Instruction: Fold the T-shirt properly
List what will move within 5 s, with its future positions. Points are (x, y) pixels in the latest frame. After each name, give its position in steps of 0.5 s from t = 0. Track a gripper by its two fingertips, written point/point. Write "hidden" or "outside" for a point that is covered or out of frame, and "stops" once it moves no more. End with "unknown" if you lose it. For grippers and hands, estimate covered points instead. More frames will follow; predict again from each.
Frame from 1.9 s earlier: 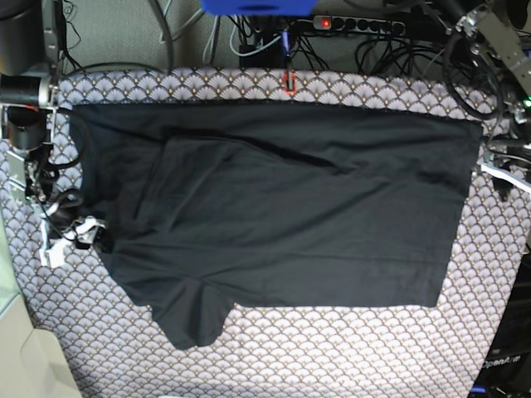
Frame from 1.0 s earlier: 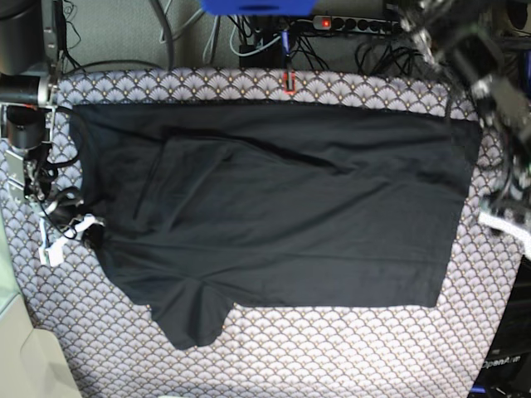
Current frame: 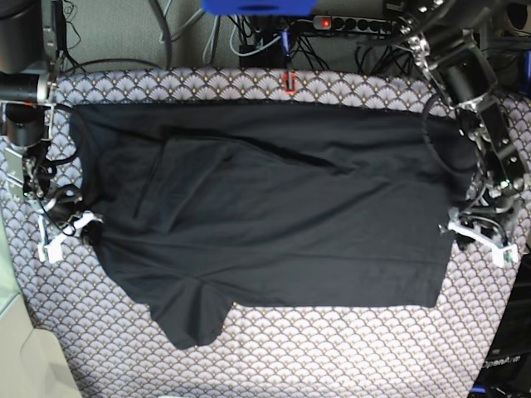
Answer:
dark T-shirt: (267, 209) (267, 209) (266, 208) (266, 208) (266, 208) (266, 208) (266, 207) (268, 201) (267, 190) (269, 181) (270, 172)
robot's left gripper: (480, 242)/(459, 248) (459, 271)/(439, 276) (448, 261)/(428, 268) (457, 270)/(438, 278) (449, 260)/(430, 267) (445, 256)/(437, 260) (444, 256)/(442, 256) (458, 247)/(457, 247) (473, 246)/(472, 246) (480, 246)/(479, 246) (492, 229)/(490, 230)
robot's right gripper: (99, 244)/(98, 243) (100, 241)/(98, 241) (96, 237)/(95, 237) (96, 237)/(95, 237) (96, 237)/(95, 237) (96, 237)/(95, 237) (98, 242)/(97, 242) (110, 220)/(109, 221) (81, 228)/(80, 228) (92, 192)/(90, 193) (88, 179)/(87, 180)

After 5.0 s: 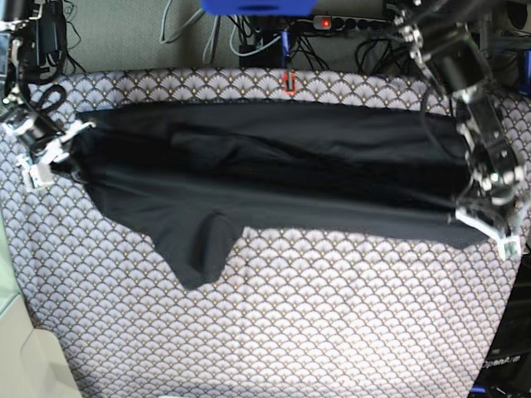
dark T-shirt: (270, 172) (269, 166) (269, 163) (267, 156) (267, 151) stops
robot's left gripper: (492, 229)/(490, 230) (491, 203)/(489, 203) (492, 193)/(491, 193) (497, 179)/(496, 179) (495, 170)/(494, 170) (490, 155)/(489, 156) (490, 155)/(473, 157) (486, 149)/(469, 150) (494, 144)/(464, 147) (485, 127)/(455, 131) (488, 119)/(459, 125)
robot's right gripper: (88, 179)/(87, 180) (92, 158)/(91, 159) (95, 145)/(94, 146) (96, 132)/(95, 133) (89, 124)/(87, 124) (102, 116)/(101, 117) (107, 116)/(92, 122) (46, 146)/(26, 147) (85, 186)/(64, 191) (121, 203)/(101, 211) (147, 212)/(127, 220)

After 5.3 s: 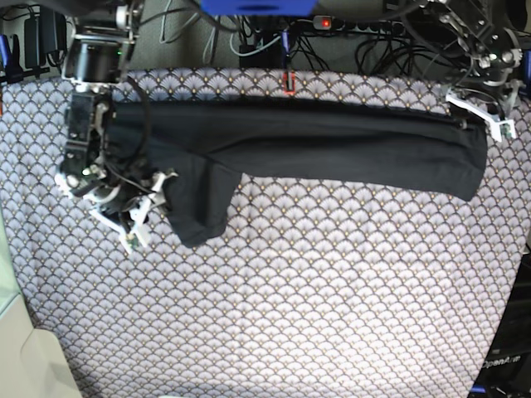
dark T-shirt: (266, 149) (266, 149) (266, 149) (265, 151) (265, 150) (270, 146) (273, 142) stops
robot's left gripper: (488, 120)/(460, 126) (495, 124)/(466, 130) (499, 127)/(469, 133) (498, 128)/(468, 134) (498, 124)/(469, 130) (510, 131)/(481, 136) (523, 136)/(494, 140) (524, 136)/(495, 140) (527, 171)/(497, 178) (454, 168)/(454, 168) (460, 154)/(460, 154)
robot's right gripper: (171, 207)/(151, 217) (173, 201)/(154, 209) (168, 203)/(161, 206) (156, 217)/(155, 218) (146, 187)/(145, 187) (157, 134)/(156, 135) (126, 118)/(124, 119) (135, 102)/(133, 102) (141, 104)/(139, 104) (139, 108)/(138, 109) (132, 119)/(131, 120)

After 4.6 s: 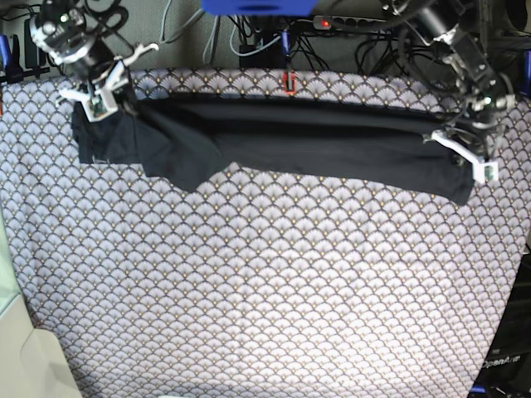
robot's left gripper: (455, 161)/(455, 161) (461, 153)/(461, 153) (465, 153)/(464, 153) (470, 152)/(470, 152) stops
robot's right gripper: (138, 113)/(137, 114) (133, 119)/(131, 120) (125, 107)/(124, 108) (105, 111)/(104, 111) (101, 107)/(100, 108) (85, 109)/(83, 110) (120, 148)/(118, 149) (124, 129)/(123, 130) (123, 108)/(121, 109) (88, 133)/(87, 134) (128, 144)/(127, 145)

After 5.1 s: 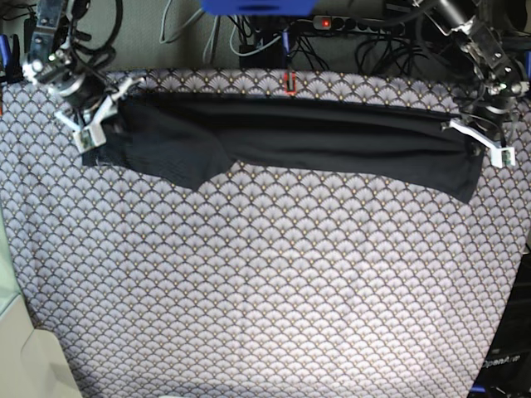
dark T-shirt: (272, 140) (273, 140) (273, 140) (273, 140) (273, 140) (273, 139) (269, 138) (251, 139) (235, 139) (231, 138) (225, 137)
robot's left gripper: (471, 149)/(471, 149) (480, 147)/(479, 147) (510, 166)/(491, 171) (499, 160)/(473, 165) (483, 155)/(461, 160) (471, 159)/(467, 160) (475, 183)/(471, 183) (348, 166)/(344, 163) (270, 149)/(267, 145) (263, 149)/(260, 146) (239, 141)/(236, 137)

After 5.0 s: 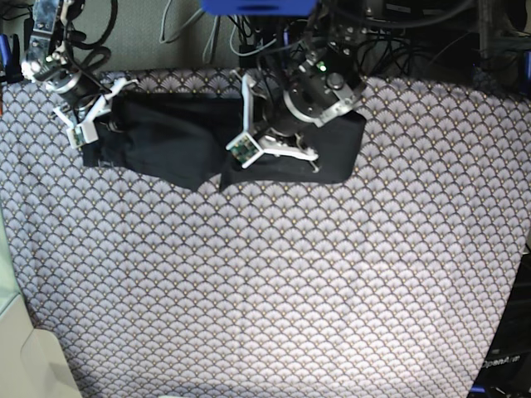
robot's left gripper: (239, 141)/(236, 137) (242, 151)/(226, 130) (263, 172)/(246, 156) (307, 146)/(307, 146) stops
robot's right gripper: (125, 127)/(124, 127) (125, 126)/(124, 127) (124, 126)/(123, 127) (121, 127)/(120, 127) (82, 144)/(80, 144) (104, 146)/(77, 154) (109, 133)/(83, 139) (90, 141)/(66, 144) (112, 137)/(88, 141) (124, 139)/(100, 143) (126, 139)/(105, 142)

